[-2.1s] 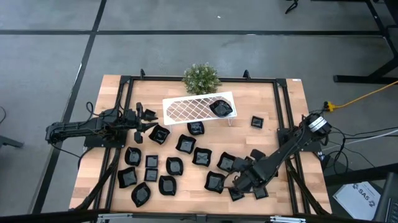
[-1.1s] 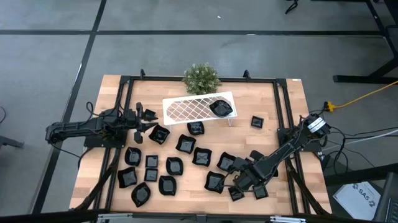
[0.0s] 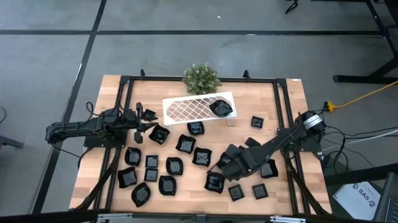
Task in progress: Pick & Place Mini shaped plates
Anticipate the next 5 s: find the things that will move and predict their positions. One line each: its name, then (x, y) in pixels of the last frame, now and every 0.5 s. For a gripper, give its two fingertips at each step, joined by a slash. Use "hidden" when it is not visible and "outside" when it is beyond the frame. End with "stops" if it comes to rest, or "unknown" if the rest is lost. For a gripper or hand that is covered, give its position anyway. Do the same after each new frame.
robot's right gripper: (240, 157)/(240, 157) (221, 146)/(221, 146) (201, 129)/(201, 129) (198, 115)/(198, 115) (200, 111)/(200, 111) (199, 111)/(200, 110) (197, 119)/(197, 117) (200, 154)/(200, 152) (213, 177)/(213, 175) (225, 176)/(224, 174) (234, 172)/(234, 170)

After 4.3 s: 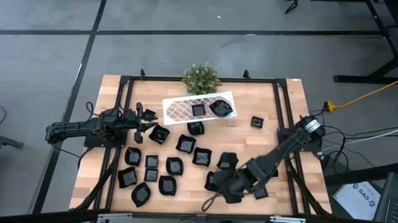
black wavy plate: (228, 163) (228, 163) (228, 163) (228, 163) (228, 163) (228, 163) (228, 163) (227, 158) (227, 151) (212, 142) (191, 129)
robot's right gripper: (221, 178)/(220, 176) (235, 170)/(235, 168) (233, 173)/(234, 171) (233, 174)/(235, 167) (228, 177)/(229, 170) (227, 177)/(228, 170) (227, 173)/(228, 167) (227, 170)/(227, 168) (228, 160)/(228, 160) (216, 150)/(216, 150) (193, 137)/(193, 137)

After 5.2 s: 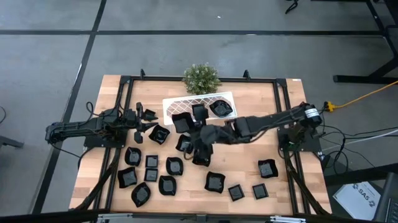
black wavy plate: (183, 123) (178, 114) (178, 111) (179, 109) stops
robot's right gripper: (188, 130)/(188, 130) (182, 119)/(182, 119) (182, 115)/(182, 115) (183, 112)/(183, 111) (184, 111)/(184, 109) (182, 112)/(182, 110) (187, 134)/(186, 126) (202, 164)/(200, 157) (215, 175)/(213, 169) (216, 182)/(215, 175) (215, 193)/(214, 186)

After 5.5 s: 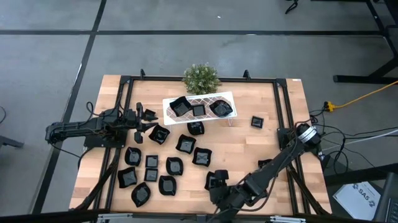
black wavy plate: (215, 182) (215, 182) (215, 182) (215, 182) (214, 181) (209, 174) (205, 167) (200, 160) (193, 139) (186, 118) (183, 105)
robot's right gripper: (211, 199)/(211, 192) (211, 200)/(211, 193) (211, 196)/(210, 190) (210, 193)/(210, 187) (211, 190)/(211, 189) (211, 191)/(211, 191) (206, 187)/(206, 186) (202, 168)/(202, 168) (196, 146)/(196, 146) (189, 125)/(189, 125) (184, 110)/(183, 110)

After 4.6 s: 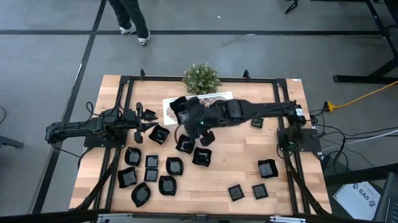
black wavy plate: (185, 113) (183, 103) (183, 104) (182, 101) (180, 104) stops
robot's right gripper: (188, 122)/(188, 122) (185, 108)/(185, 108) (187, 111)/(187, 110) (185, 106)/(185, 106) (185, 108)/(185, 108) (185, 111)/(184, 110) (185, 111)/(184, 110) (192, 129)/(191, 128) (213, 159)/(212, 158) (212, 177)/(211, 176) (202, 170)/(202, 165)

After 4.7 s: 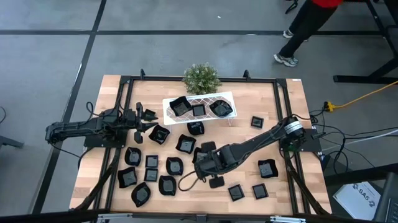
black wavy plate: (202, 157) (202, 157) (202, 156) (202, 156) (200, 157) (198, 156) (194, 144) (190, 132) (186, 121) (183, 113) (180, 104)
robot's right gripper: (206, 166)/(205, 164) (201, 170)/(201, 163) (200, 168)/(201, 162) (201, 165)/(201, 161) (199, 164)/(199, 164) (199, 164)/(199, 164) (197, 159)/(197, 159) (192, 145)/(192, 145) (189, 124)/(189, 124) (188, 113)/(187, 112) (186, 111)/(186, 110)

